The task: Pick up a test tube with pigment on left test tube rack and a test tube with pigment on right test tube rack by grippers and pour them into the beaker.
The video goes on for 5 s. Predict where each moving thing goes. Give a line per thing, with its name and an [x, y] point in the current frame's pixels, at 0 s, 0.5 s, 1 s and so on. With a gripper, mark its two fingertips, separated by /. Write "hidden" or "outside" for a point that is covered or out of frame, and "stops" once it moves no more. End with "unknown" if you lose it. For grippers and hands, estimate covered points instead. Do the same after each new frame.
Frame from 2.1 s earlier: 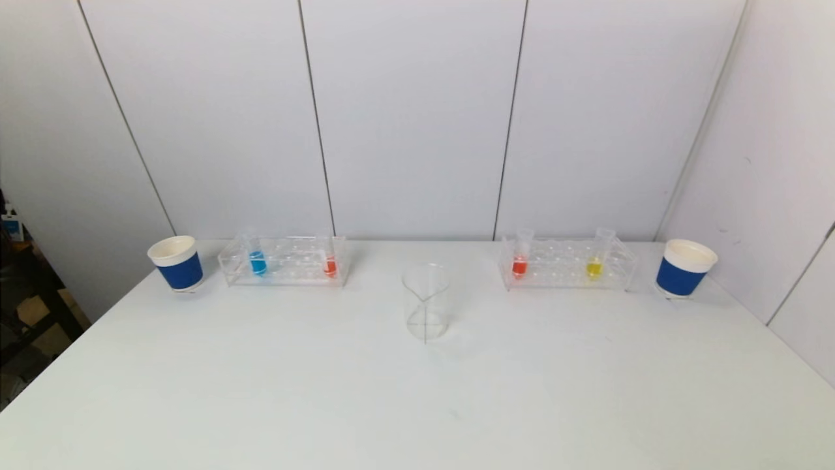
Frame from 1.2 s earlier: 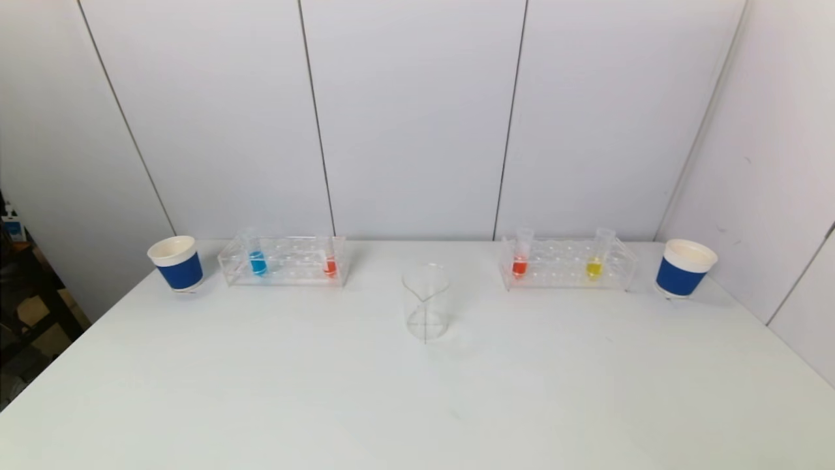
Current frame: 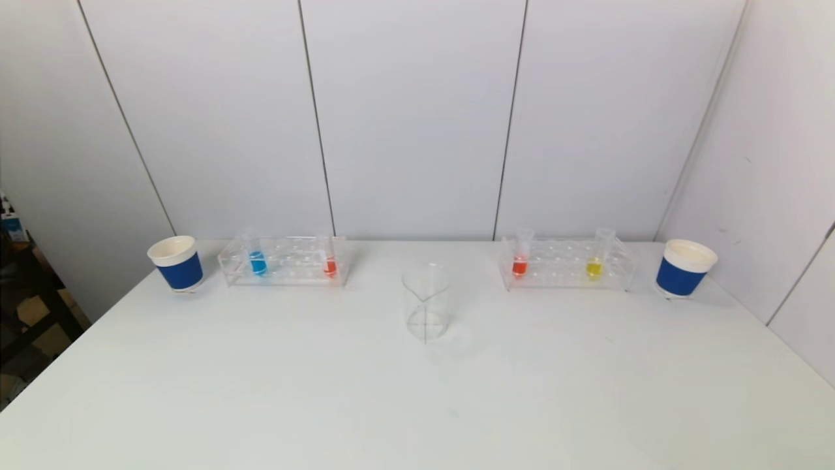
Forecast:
robot's right gripper: outside outside outside outside [757, 144]/outside [638, 181]/[703, 176] [592, 208]/[649, 198] [547, 245]/[599, 232] [520, 258]/[571, 247] [511, 253]/[560, 244] [508, 242]/[556, 235]

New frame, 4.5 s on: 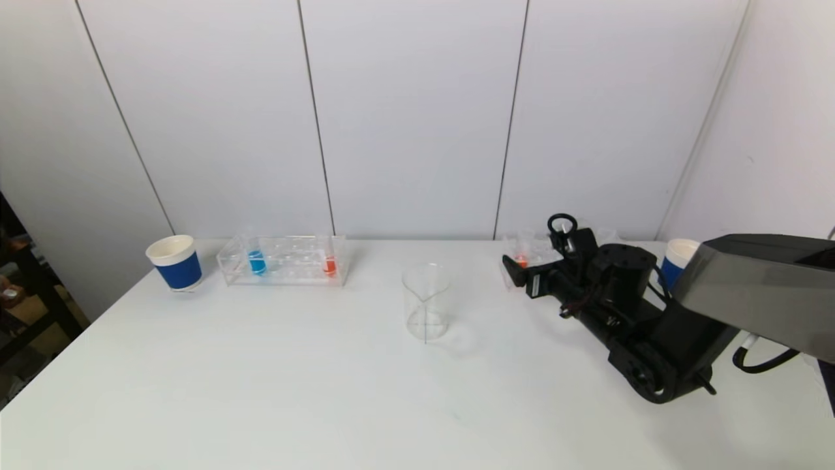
robot's right gripper: [511, 252]/[560, 244] [508, 240]/[556, 234] [508, 235]/[556, 230] [507, 235]/[555, 230] [508, 236]/[555, 231] [509, 236]/[556, 231] [504, 237]/[552, 232] [503, 235]/[551, 230] [506, 233]/[549, 229] [520, 231]/[533, 230] [520, 231]/[532, 230]

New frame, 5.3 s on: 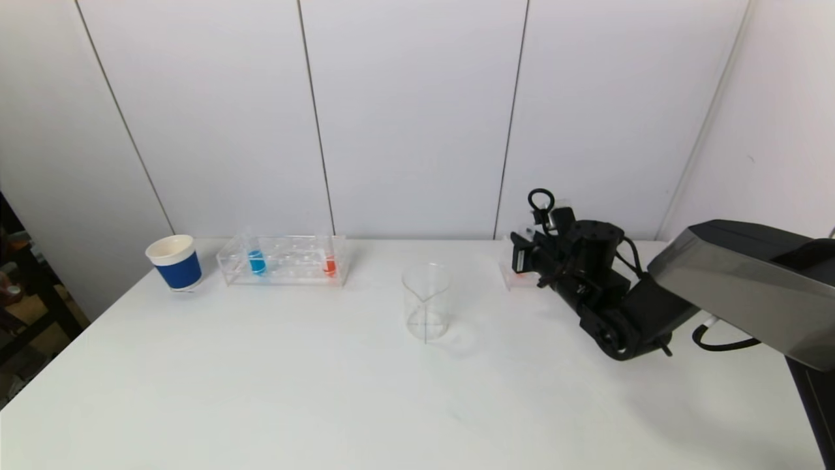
test tube with red liquid: [523, 252] [525, 245] [528, 236] [531, 225] [533, 214] [532, 205] [528, 198] [525, 191] [505, 204] [484, 219] [471, 229]
robot's right gripper: [520, 230]/[532, 229] [522, 224]/[534, 223] [525, 214]/[537, 213] [529, 202]/[541, 201] [529, 191]/[542, 189] [530, 176]/[544, 175] [531, 163]/[545, 161] [518, 168]/[531, 162] [484, 190]/[496, 182] [463, 208]/[473, 198] [456, 216]/[466, 205]

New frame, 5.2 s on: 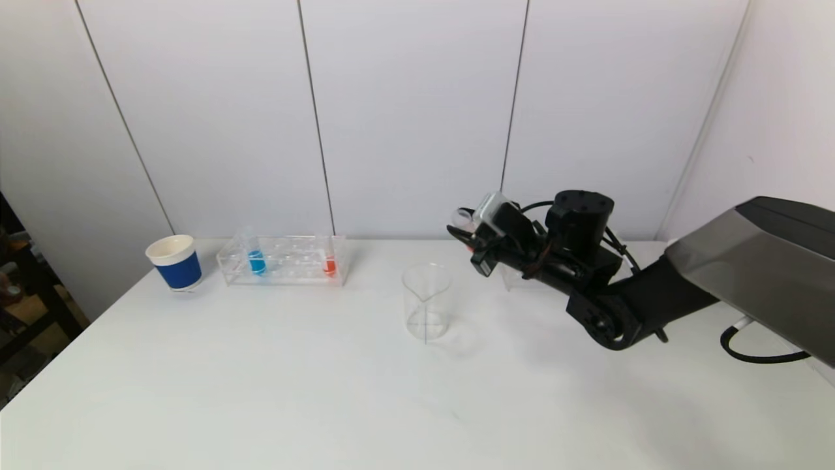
robot's right gripper: [454, 219]/[463, 208] [449, 228]/[457, 216] [447, 233]/[453, 220] [444, 232]/[450, 219] [442, 232]/[448, 218] [442, 234]/[447, 220] [442, 235]/[447, 221] [437, 240]/[441, 225] [440, 239]/[443, 225] [446, 235]/[448, 221] [447, 235]/[449, 222]

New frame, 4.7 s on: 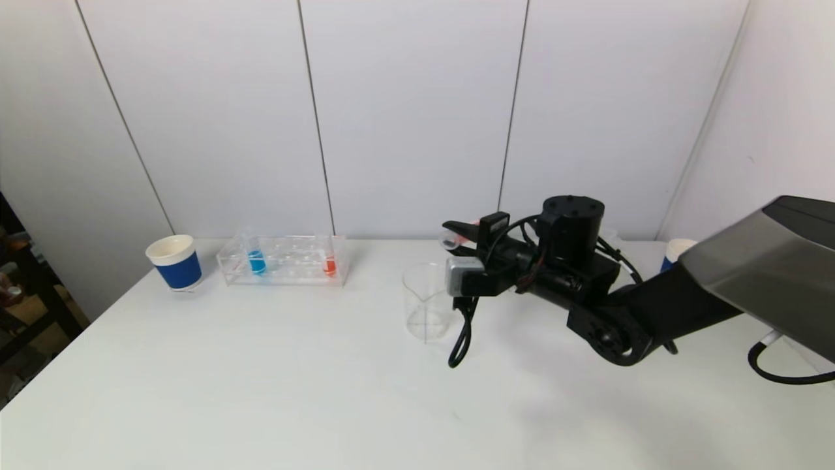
robot's right gripper: [447, 235]/[449, 221] [445, 238]/[446, 224] [444, 242]/[444, 228] [443, 244]/[442, 231] [446, 244]/[444, 231] [446, 245]/[444, 232] [448, 248]/[445, 235] [450, 251]/[446, 239] [451, 255]/[447, 244] [451, 254]/[446, 242] [446, 249]/[442, 236]

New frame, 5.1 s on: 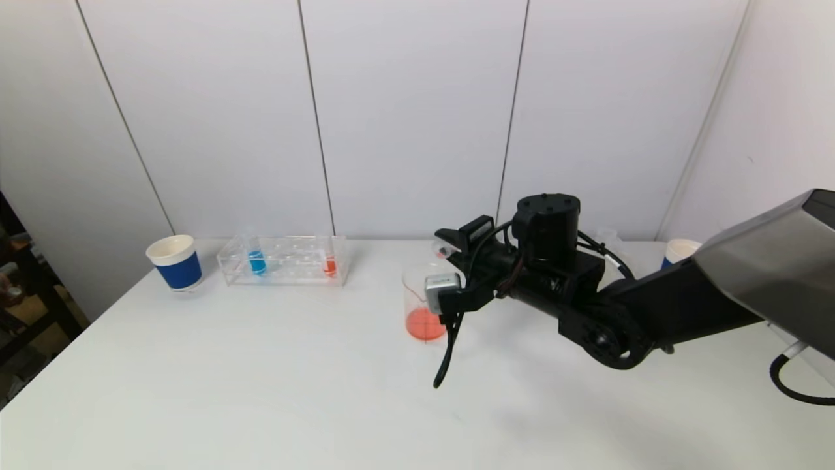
test tube with red liquid: [455, 239] [449, 225] [458, 205] [491, 162] [556, 126] [632, 100] [695, 114] [735, 133] [745, 158] [728, 185] [718, 206]
robot's right gripper: [444, 244]/[441, 231] [438, 224]/[440, 209] [439, 199]/[447, 185] [470, 149]/[484, 138] [533, 102]/[550, 94] [624, 71]/[643, 67] [701, 77]/[721, 75] [754, 93]/[775, 93] [748, 127]/[768, 128] [730, 155]/[748, 156] [718, 179]/[735, 180]

